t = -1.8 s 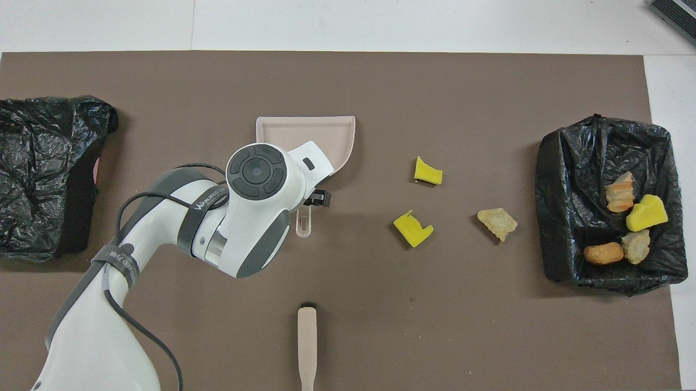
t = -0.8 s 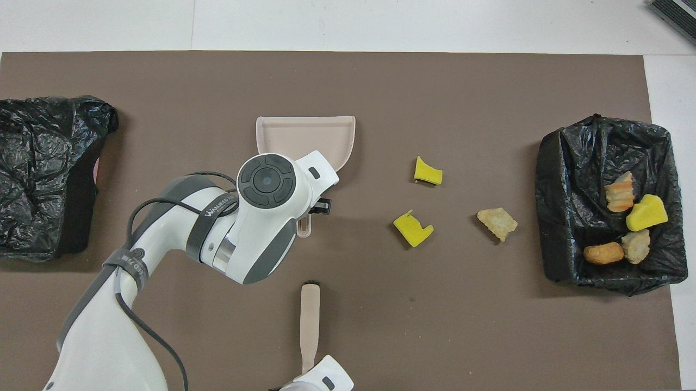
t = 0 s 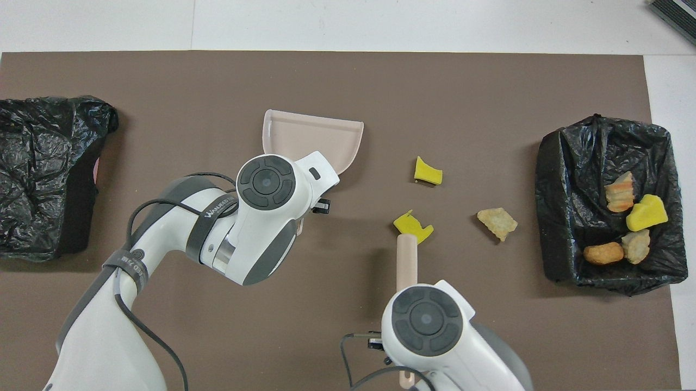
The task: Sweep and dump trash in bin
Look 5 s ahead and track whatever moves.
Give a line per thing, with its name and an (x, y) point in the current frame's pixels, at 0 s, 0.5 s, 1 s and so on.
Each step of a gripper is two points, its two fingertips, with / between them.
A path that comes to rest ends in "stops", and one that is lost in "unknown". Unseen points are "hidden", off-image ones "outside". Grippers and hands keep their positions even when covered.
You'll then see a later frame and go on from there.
beige dustpan: (311, 153) (313, 154) (303, 170) (297, 191) (300, 202) (314, 222) (319, 226) stops
beige hand brush: (407, 306) (482, 255) (522, 228) (499, 223) (457, 224) (419, 216) (474, 211) (494, 229) (476, 229) (434, 225) (379, 229)
small yellow-green sponge piece: (427, 172) (427, 172) (427, 172) (427, 172) (425, 171) (389, 168) (396, 171) (396, 171) (396, 171) (390, 170) (367, 172)
larger yellow sponge piece: (412, 229) (412, 229) (412, 229) (412, 229) (412, 229) (412, 229) (412, 229) (412, 229) (412, 229) (404, 228) (390, 226)
tan bread piece: (497, 223) (497, 223) (497, 222) (487, 223) (451, 236) hidden (450, 241) (450, 241) (448, 240) (445, 239) hidden
robot's left gripper: (307, 205)/(293, 203) (289, 207)/(276, 201) (260, 213)/(250, 202) (243, 223)/(236, 210) (247, 236)/(243, 223) (257, 247)/(254, 233) stops
robot's right gripper: (414, 347)/(401, 345) (499, 285)/(486, 285) (539, 260)/(526, 261) (509, 255)/(497, 256) (441, 256)/(429, 257) (434, 244)/(422, 245) (484, 247)/(472, 247) (501, 265)/(489, 264) (482, 260)/(471, 259) (440, 258)/(429, 257) (376, 256)/(365, 256)

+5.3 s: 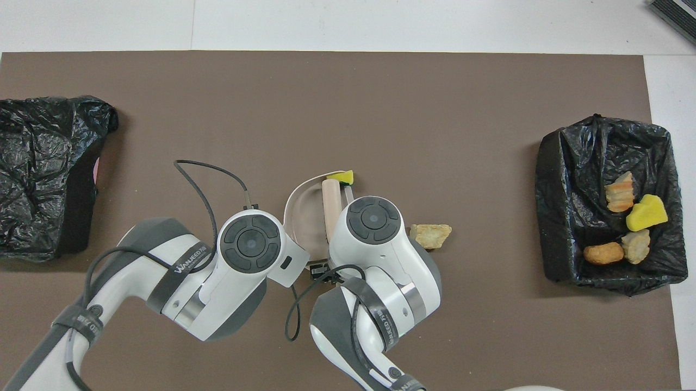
beige dustpan: (319, 227) (318, 227) (318, 227) (320, 230) (323, 233) (323, 234) (319, 234) (314, 232) (306, 227) (297, 221) (221, 186)
beige hand brush: (336, 241) (345, 244) (405, 248) (459, 264) (440, 265) (381, 267) (356, 268) (405, 259) (417, 262) (418, 269) (359, 291)
small yellow-green sponge piece: (340, 178) (320, 191) (314, 195) (316, 198) (319, 202) (320, 202) (317, 200) (312, 198) (304, 194) (295, 187) (218, 151)
larger yellow sponge piece: hidden (367, 224) (367, 224) (368, 225) (369, 226) (336, 227) (316, 227) (309, 224) (301, 220) (291, 214) (216, 181)
tan bread piece: (430, 236) hidden (430, 236) (430, 236) (411, 240) (354, 251) (326, 256) (318, 254) (313, 251) (303, 244) (229, 212)
robot's left gripper: (259, 246)/(256, 232) (259, 246)/(256, 232) (259, 246)/(256, 232) (259, 247)/(257, 233) (262, 251)/(260, 237) (262, 251)/(260, 237) (258, 248)/(257, 234) (252, 243)/(251, 229) (242, 237)/(241, 223) (213, 223)/(212, 209) (141, 201)/(138, 185)
robot's right gripper: (347, 276)/(335, 277) (379, 285)/(368, 289) (457, 289)/(444, 289) (483, 308)/(471, 306) (449, 299)/(438, 299) (375, 305)/(364, 307) (370, 302)/(359, 304) (426, 298)/(414, 301) (437, 312)/(424, 314) (418, 319)/(406, 322) (365, 337)/(352, 338)

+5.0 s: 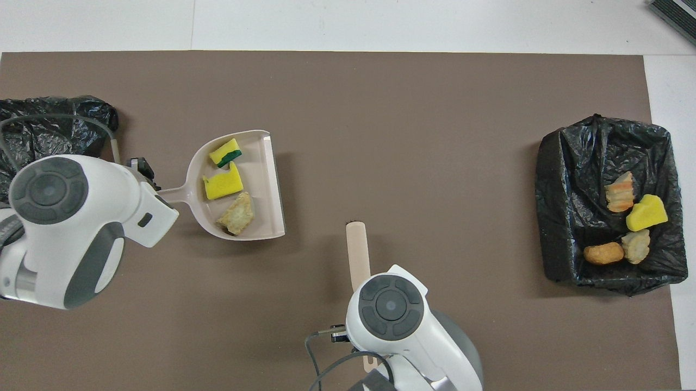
beige dustpan: (228, 188) (142, 166) (83, 160) (29, 165) (0, 174) (0, 180) hidden hidden hidden hidden hidden
beige hand brush: (362, 290) (322, 306) (308, 312) stops
small yellow-green sponge piece: (225, 153) (137, 130) (79, 123) hidden hidden hidden hidden hidden hidden hidden hidden
larger yellow sponge piece: (223, 182) (137, 163) (79, 159) hidden hidden hidden (0, 185) (2, 186) (0, 193) (0, 192) hidden
tan bread piece: (236, 214) (154, 195) (98, 190) hidden hidden hidden (21, 216) (37, 222) stops
robot's left gripper: (148, 202)/(146, 187) (61, 187)/(57, 170) outside outside outside outside outside outside outside outside outside
robot's right gripper: (369, 334)/(357, 335) (321, 347)/(309, 348) (316, 353)/(304, 354) (324, 347)/(290, 351) (350, 308)/(304, 313) (437, 231)/(387, 241) (546, 183)/(495, 198) (656, 179)/(597, 183) (659, 189)/(601, 185) stops

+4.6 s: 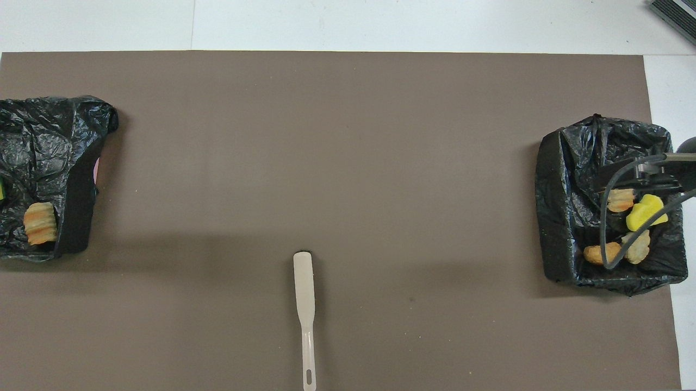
beige dustpan: hidden (5, 166) (66, 154) (150, 139) (221, 135) (272, 137) (299, 138) (304, 137) (304, 146) stops
robot's left gripper: outside outside outside (89, 180)/(77, 167) (207, 191)/(193, 185) (278, 193)/(263, 192) (310, 195)/(296, 195) (314, 192)/(300, 192) (312, 199)/(298, 200) (319, 195)/(288, 196) (271, 180)/(226, 180)

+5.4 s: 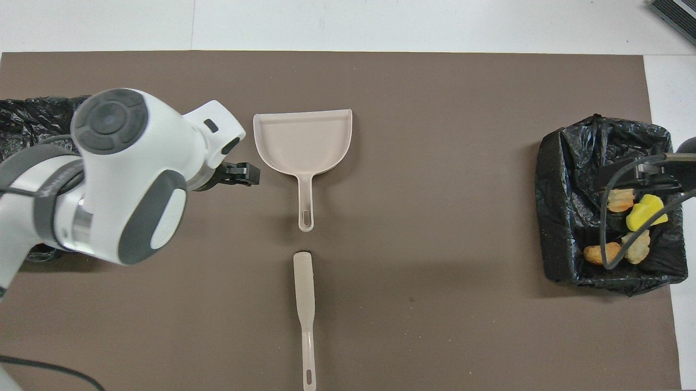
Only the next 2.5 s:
robot's left gripper: (185, 189)/(134, 185) (105, 196)/(48, 190) (42, 194)/outside (29, 190)/outside stops

